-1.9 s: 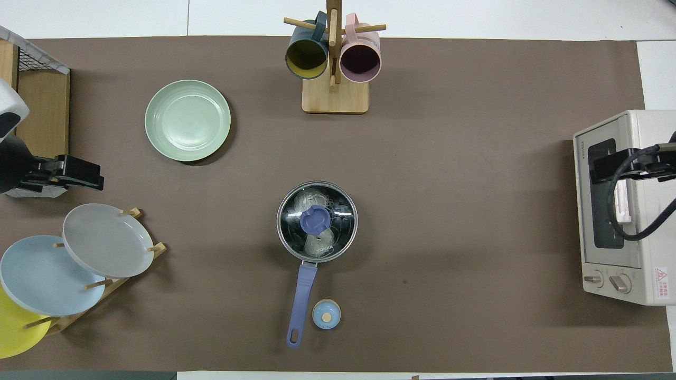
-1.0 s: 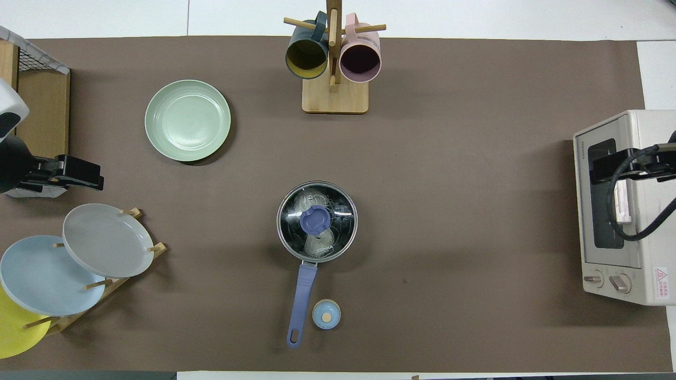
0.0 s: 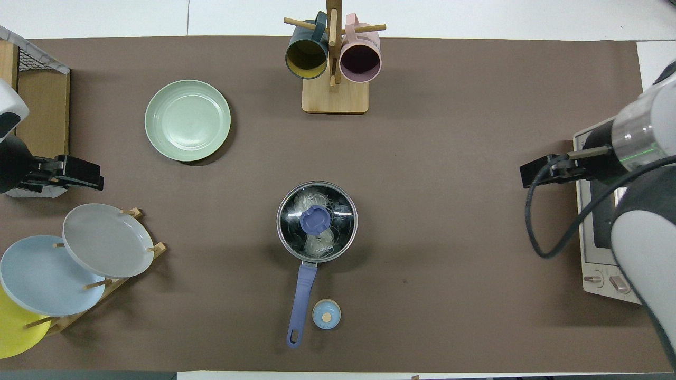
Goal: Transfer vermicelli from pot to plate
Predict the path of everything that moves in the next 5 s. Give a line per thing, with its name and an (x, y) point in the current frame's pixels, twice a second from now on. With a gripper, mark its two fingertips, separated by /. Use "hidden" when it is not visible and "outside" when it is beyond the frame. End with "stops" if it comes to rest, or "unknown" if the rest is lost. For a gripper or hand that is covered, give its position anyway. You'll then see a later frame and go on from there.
robot's right gripper: (586, 173)/(528, 181) (491, 173)/(434, 177) (375, 186)/(323, 187) (358, 195)/(309, 196) (345, 206)/(300, 209) (338, 217)/(296, 220) (340, 217)/(298, 221) (338, 215)/(301, 218) (335, 215)/(302, 218) (333, 212)/(304, 214) (341, 204)/(310, 206)

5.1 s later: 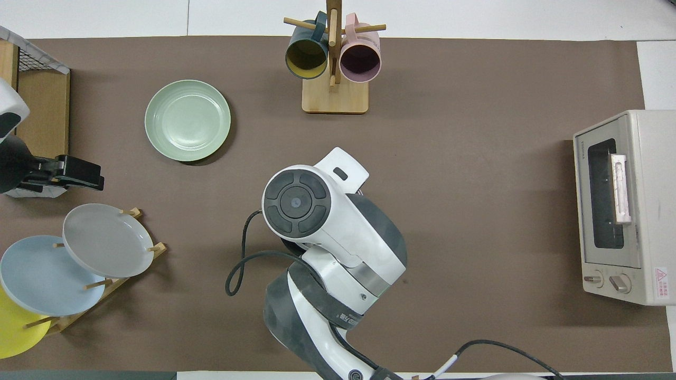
glass lid with blue knob: hidden (397, 165) (464, 152) (488, 164) (497, 176) (494, 183) stops
white vermicelli bundle: hidden (316, 222) (316, 222) (316, 222) (316, 222) (316, 222) (316, 222) (316, 221) (309, 216) (283, 199) (220, 158)
robot's left gripper: (96, 183)/(38, 185) (102, 184)/(45, 185) (197, 189)/(143, 191) (305, 209)/(260, 211) (324, 219)/(284, 220) (329, 225)/(290, 227) (336, 227)/(298, 228) (326, 227)/(309, 228) (316, 224)/(309, 224) (277, 199)/(269, 200) (175, 148)/(167, 150)
robot's right gripper: (345, 201)/(314, 203) (419, 153)/(387, 160) (505, 135)/(474, 143) (506, 153)/(478, 161) (520, 164)/(493, 171) (524, 169)/(487, 177) (541, 156)/(500, 165) (600, 135)/(544, 145) (618, 143)/(559, 153) (624, 146)/(563, 156) (633, 148)/(572, 158)

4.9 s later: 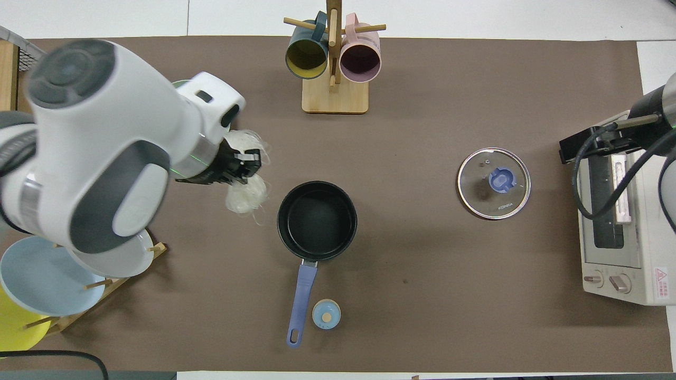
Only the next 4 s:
white vermicelli bundle: (246, 171) (155, 124) (178, 119) (187, 120) stops
robot's left gripper: (198, 156)/(190, 158) (150, 128)/(143, 129) (172, 120)/(166, 121) (185, 124)/(180, 125) (178, 119)/(150, 121) (126, 128)/(77, 132) (96, 174)/(40, 177) (95, 182)/(38, 185) (90, 186)/(31, 188)
robot's right gripper: (631, 148)/(570, 157) (639, 151)/(577, 160) (645, 164)/(583, 172) (643, 171)/(582, 178) stops

